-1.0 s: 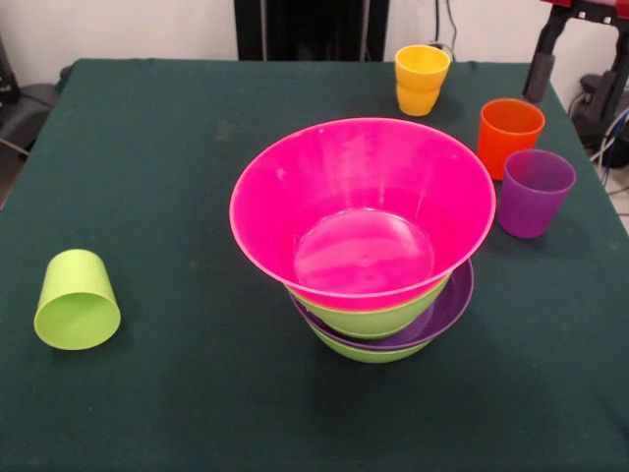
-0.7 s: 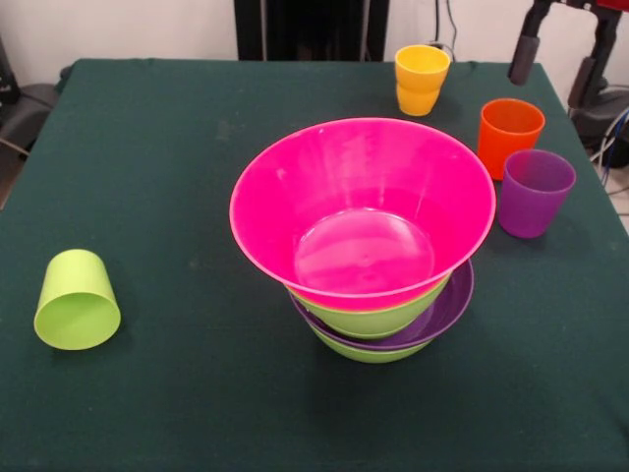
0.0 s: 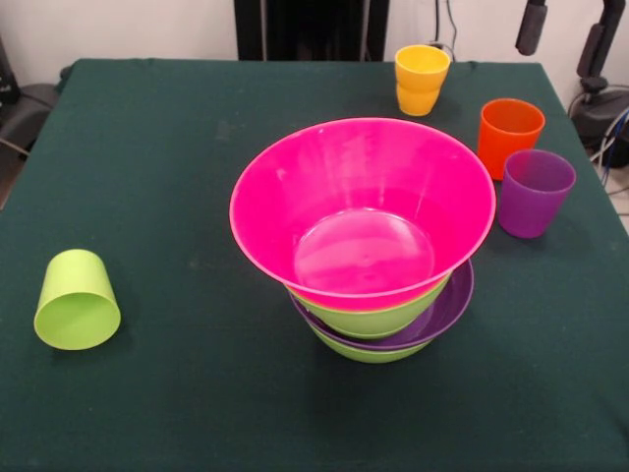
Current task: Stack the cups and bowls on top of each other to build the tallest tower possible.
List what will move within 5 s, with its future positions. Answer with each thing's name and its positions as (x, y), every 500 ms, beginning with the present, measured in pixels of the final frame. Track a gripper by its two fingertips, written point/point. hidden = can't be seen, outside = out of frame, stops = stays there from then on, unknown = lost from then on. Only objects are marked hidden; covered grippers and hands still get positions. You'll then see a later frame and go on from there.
gripper: (585, 70)/(538, 53) (625, 70)/(576, 54) outside/(600, 70) outside/(583, 113) (590, 162)/(548, 143) (574, 175)/(536, 156) (568, 179)/(531, 159) (571, 181)/(534, 161) (571, 190)/(534, 170) (567, 206)/(531, 186) (571, 207)/(536, 187)

